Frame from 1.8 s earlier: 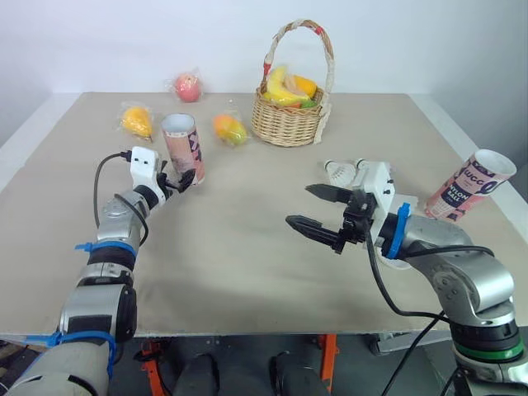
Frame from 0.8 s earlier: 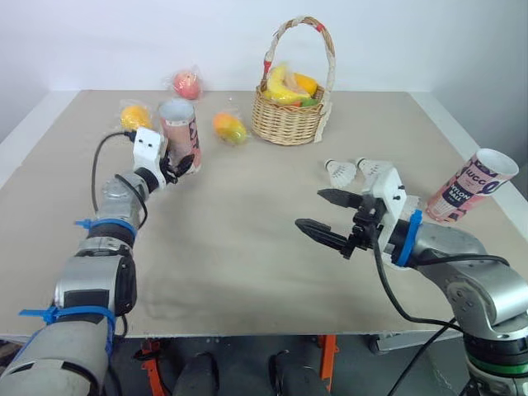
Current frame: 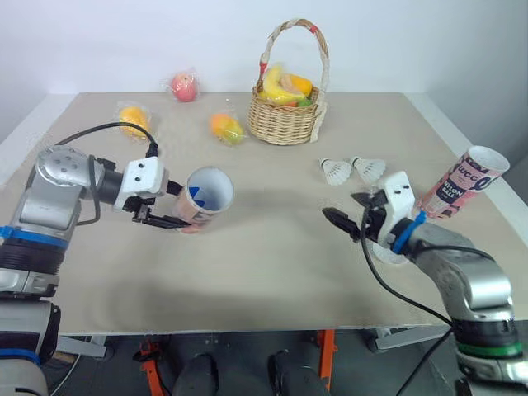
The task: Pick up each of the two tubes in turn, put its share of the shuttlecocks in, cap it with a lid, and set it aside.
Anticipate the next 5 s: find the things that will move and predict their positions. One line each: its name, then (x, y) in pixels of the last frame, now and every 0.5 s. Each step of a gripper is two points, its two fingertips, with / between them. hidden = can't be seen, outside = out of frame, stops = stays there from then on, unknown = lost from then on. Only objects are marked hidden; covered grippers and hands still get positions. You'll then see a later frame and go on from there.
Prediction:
pink shuttlecock tube with X pattern: (203, 200) (201, 220) (203, 234) (210, 237) (217, 237) (224, 237) (229, 237) (230, 237) (232, 237) stops
white shuttlecock: (335, 171) (334, 171) (327, 168) (313, 169) (305, 175) (302, 183) (299, 188) hidden hidden hidden hidden
left gripper: (191, 224)/(191, 195) (188, 243)/(190, 213) (188, 256)/(191, 225) (193, 258)/(196, 228) (200, 259)/(203, 229) (208, 260)/(210, 230) (214, 261)/(215, 231) (215, 261)/(215, 231) (217, 261)/(216, 232) stops
right gripper: (322, 210)/(351, 195) (314, 194)/(336, 178) (311, 183)/(325, 169) (313, 186)/(320, 179) (311, 193)/(318, 190) (310, 202)/(316, 195) (322, 206)/(329, 197) (353, 202)/(364, 192) (385, 198)/(400, 187) (389, 209)/(405, 201) (380, 209)/(394, 203)

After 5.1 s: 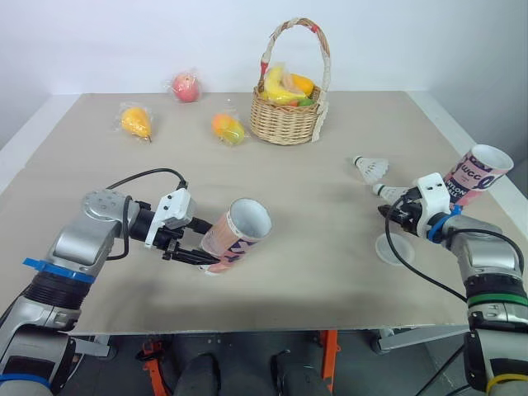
white shuttlecock: (393, 196) (335, 198) (280, 208) (248, 219) (247, 219) (247, 219) (246, 219) (245, 219) hidden hidden hidden
white shuttlecock: (371, 168) (371, 168) (371, 168) hidden hidden (372, 168) (344, 170) (316, 171) (280, 194) (256, 210) (247, 220)
right gripper: (378, 208)/(391, 203) (330, 214)/(339, 206) (291, 223)/(291, 204) (288, 223)/(282, 193) (319, 202)/(324, 180) (351, 181)/(365, 166) (338, 184)/(347, 173) (324, 186)/(329, 181) (296, 208)/(300, 200) (280, 210)/(281, 192) (273, 208)/(269, 181)

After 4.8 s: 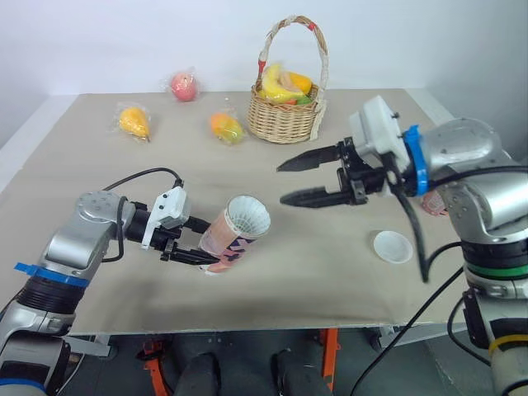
pink shuttlecock tube with X pattern: (234, 234) (237, 239) (239, 244) (239, 242) (246, 235) (277, 217) (292, 223) (290, 224) (290, 227) stops
white shuttlecock: (247, 217) (249, 224) (250, 230) (251, 229) (256, 220) (280, 195) (296, 206) (293, 208) (293, 210) hidden hidden
round white plastic lid: (394, 247) (394, 248) (395, 248) (395, 248) (395, 248) (395, 248) (395, 248) (389, 243) (339, 204) (298, 206) (295, 208)
left gripper: (220, 261)/(218, 230) (221, 264)/(220, 234) (223, 267)/(223, 237) (224, 266)/(224, 236) (233, 261)/(231, 232) (275, 247)/(265, 221) (290, 248)/(280, 226) (289, 250)/(279, 227) (288, 253)/(279, 229) stops
right gripper: (280, 200)/(276, 169) (263, 218)/(259, 199) (246, 236)/(242, 228) (270, 224)/(266, 218) (313, 213)/(310, 204) (393, 240)/(394, 216) (395, 245)/(399, 228) (384, 232)/(386, 226) (331, 187)/(331, 179) (287, 191)/(284, 185) (287, 197)/(283, 188)

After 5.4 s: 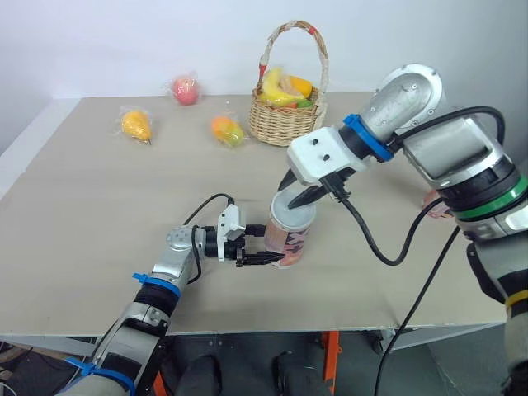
pink shuttlecock tube with X pattern: (290, 229) (288, 229) (286, 228) (284, 230) (285, 233) (293, 233) (300, 233) (305, 233) (301, 232) (298, 232) (294, 231)
round white plastic lid: (293, 210) (291, 208) (288, 206) (286, 208) (289, 211) (300, 212) (312, 212) (320, 212) (313, 212) (305, 213) (299, 212)
left gripper: (285, 256)/(278, 230) (285, 255)/(277, 230) (283, 254)/(275, 230) (282, 256)/(274, 232) (278, 258)/(271, 235) (266, 254)/(259, 227) (254, 250)/(246, 220) (243, 248)/(236, 215) (235, 252)/(230, 217) (227, 257)/(223, 219) (221, 260)/(219, 220)
right gripper: (288, 207)/(278, 191) (281, 187)/(272, 163) (275, 205)/(270, 194) (275, 213)/(273, 207) (283, 214)/(282, 207) (305, 215)/(309, 200) (327, 215)/(337, 192) (341, 219)/(355, 189) (324, 232)/(338, 202) (307, 245)/(321, 215) (290, 255)/(304, 225)

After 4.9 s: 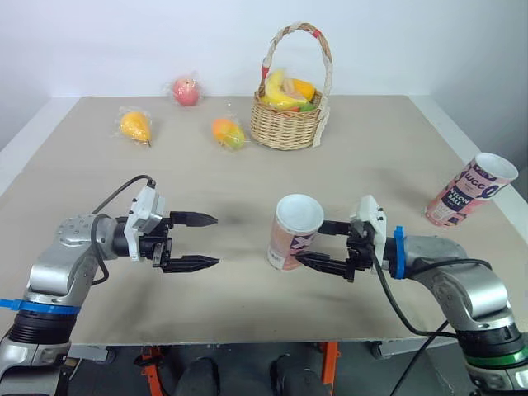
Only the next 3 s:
pink shuttlecock tube with X pattern: (295, 232) (291, 230) (326, 199) (380, 184) (405, 185) stops
round white plastic lid: (299, 213) (295, 209) (334, 176) (394, 160) (421, 160) stops
left gripper: (220, 261)/(219, 221) (224, 256)/(222, 216) (247, 222)/(241, 182) (266, 199)/(256, 162) (258, 200)/(244, 169) (235, 210)/(217, 186) (212, 219)/(191, 202)
right gripper: (294, 256)/(307, 226) (274, 250)/(292, 221) (303, 213)/(325, 189) (355, 190)/(382, 174) (362, 200)/(389, 185) (335, 223)/(356, 204) (308, 246)/(323, 223)

